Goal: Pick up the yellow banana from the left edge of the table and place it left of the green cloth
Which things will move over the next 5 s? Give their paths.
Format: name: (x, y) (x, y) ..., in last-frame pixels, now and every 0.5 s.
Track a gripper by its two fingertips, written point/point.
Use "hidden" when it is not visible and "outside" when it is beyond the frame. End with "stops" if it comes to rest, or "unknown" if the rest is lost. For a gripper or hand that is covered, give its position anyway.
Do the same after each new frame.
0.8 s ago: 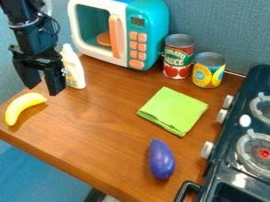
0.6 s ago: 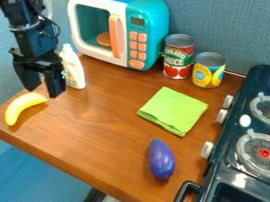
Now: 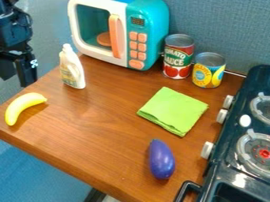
yellow banana: (23, 106) (23, 106) (23, 106) (23, 106) (24, 108) (69, 86) (103, 78) (113, 92) (117, 92) (128, 93) (130, 95)
black robot gripper: (8, 78)/(27, 85) (0, 85)/(14, 94) (1, 99)/(20, 107) (1, 109)/(21, 117) (5, 117)/(18, 122) (50, 96)/(62, 100) (86, 89)/(98, 93) (96, 102)/(108, 106) (100, 102)/(113, 105) (111, 103)/(125, 107) (113, 102)/(132, 106)

